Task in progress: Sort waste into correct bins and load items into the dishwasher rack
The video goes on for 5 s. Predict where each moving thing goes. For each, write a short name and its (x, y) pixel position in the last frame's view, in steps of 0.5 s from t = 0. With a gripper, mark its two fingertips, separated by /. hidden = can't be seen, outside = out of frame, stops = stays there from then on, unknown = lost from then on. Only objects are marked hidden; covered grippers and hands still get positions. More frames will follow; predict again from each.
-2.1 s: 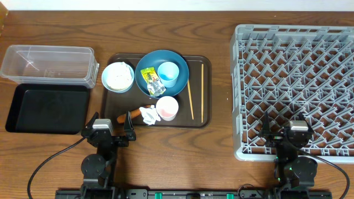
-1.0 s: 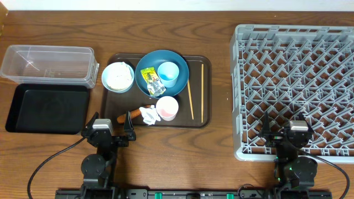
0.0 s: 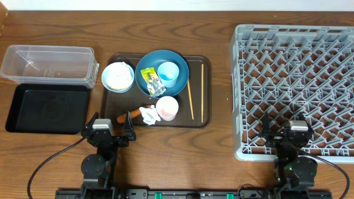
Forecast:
robot's left gripper: (98, 113)/(128, 113) (101, 119)/(128, 116) (103, 119)/(130, 115) (103, 119)/(132, 113) (98, 68)/(128, 62) (107, 76)/(132, 70) (112, 79)/(133, 74) (111, 78)/(130, 74) (113, 77)/(131, 73) (119, 79)/(128, 76) (115, 71)/(124, 69)
robot's right gripper: (266, 112)/(299, 113) (267, 115)/(299, 117) (272, 103)/(304, 105) (266, 95)/(299, 94) (263, 97)/(295, 95) (263, 97)/(295, 96) stops

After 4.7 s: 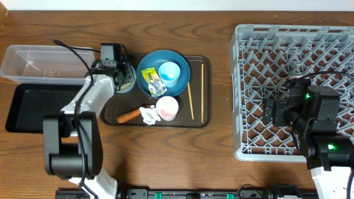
crumpled white napkin: (149, 115) (149, 115) (149, 115) (149, 115) (149, 115) (149, 115) (150, 116) (148, 117) (134, 98) (91, 68) (77, 68)
robot's left gripper: (118, 74)/(127, 72) (102, 65)/(111, 62) (65, 67)/(76, 60) (66, 72)/(82, 61) (116, 118)/(132, 108) (134, 120)/(150, 113) (143, 121)/(151, 117) (147, 118)/(147, 117) (129, 95)/(129, 95) (73, 55)/(73, 55) (66, 56)/(76, 47)

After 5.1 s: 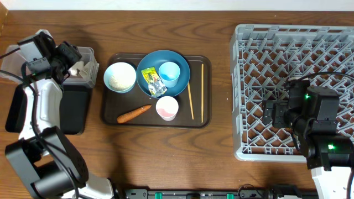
yellow and silver wrapper: (154, 82) (154, 82) (153, 83) (154, 85) (155, 87) (122, 53) (81, 60) (72, 71) stops
light blue cup: (169, 74) (169, 74) (169, 76) (168, 78) (168, 78) (168, 78) (168, 78) (168, 78) (168, 78) (168, 76) (165, 63)
robot's left gripper: (67, 55)/(78, 47) (133, 80)/(144, 75) (146, 90)/(158, 87) (150, 88)/(154, 86) (151, 87)/(151, 87) (113, 52)/(113, 51) (55, 51)/(58, 48) (64, 53)/(72, 48) (139, 68)/(150, 66) (157, 77)/(161, 77) (152, 67)/(153, 67)

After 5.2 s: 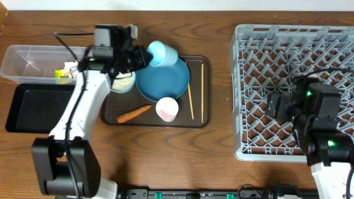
light blue cup: (162, 54) (197, 69) (216, 78) (227, 83) (227, 83) (229, 81) (249, 75) (314, 93) (348, 111) (350, 113) (347, 113)
robot's left gripper: (153, 55)/(153, 55) (192, 69)/(192, 69) (208, 76)/(208, 76) (217, 83)/(218, 82) (218, 83)/(218, 83) (213, 82)/(220, 80) (152, 85)/(169, 79) (98, 85)/(123, 76) (97, 86)/(122, 78) stops
robot's right gripper: (269, 94)/(300, 97) (230, 91)/(244, 72) (228, 98)/(237, 74) (229, 97)/(236, 74) (230, 96)/(235, 78) (230, 93)/(235, 78) (248, 82)/(260, 80) (312, 88)/(332, 96) outside outside outside

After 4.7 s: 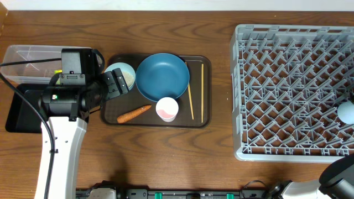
robot's left gripper: (98, 88)/(124, 80) (99, 88)/(124, 80) (99, 88)/(124, 80) (99, 89)/(124, 80) (99, 90)/(124, 81) (99, 90)/(124, 81) (99, 90)/(124, 82) (99, 91)/(124, 82) (97, 92)/(126, 82) (102, 90)/(130, 82) (131, 107)/(156, 104)
robot's right gripper: outside (353, 96)/outside (353, 101)/outside outside outside outside outside outside (349, 87)/outside (296, 67)/(320, 77) (256, 75)/(282, 77)

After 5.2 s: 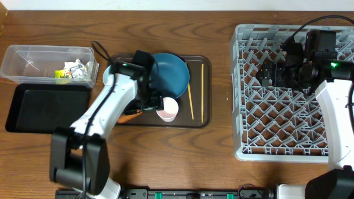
pink cup: (167, 109) (161, 109) (183, 78) (202, 54) (210, 59) (219, 63) (222, 65) (264, 70) (309, 76) (342, 80) (333, 87)
robot's left gripper: (138, 112)/(160, 109) (153, 111)/(154, 111) (172, 87)/(173, 87) (198, 57)/(198, 57) (212, 68)/(212, 68) (212, 69)/(212, 69) (212, 67)/(215, 65) (184, 67)/(194, 61) (139, 80)/(161, 76) (132, 80)/(155, 76) (132, 81)/(155, 77)
robot's right gripper: (257, 75)/(283, 77) (257, 76)/(284, 78) (259, 72)/(287, 74) (225, 77)/(232, 56) (218, 82)/(221, 53) (219, 81)/(219, 57) (220, 79)/(219, 58) (236, 64)/(245, 55) (302, 69)/(320, 75) (336, 79)/outside (326, 85)/(344, 94)

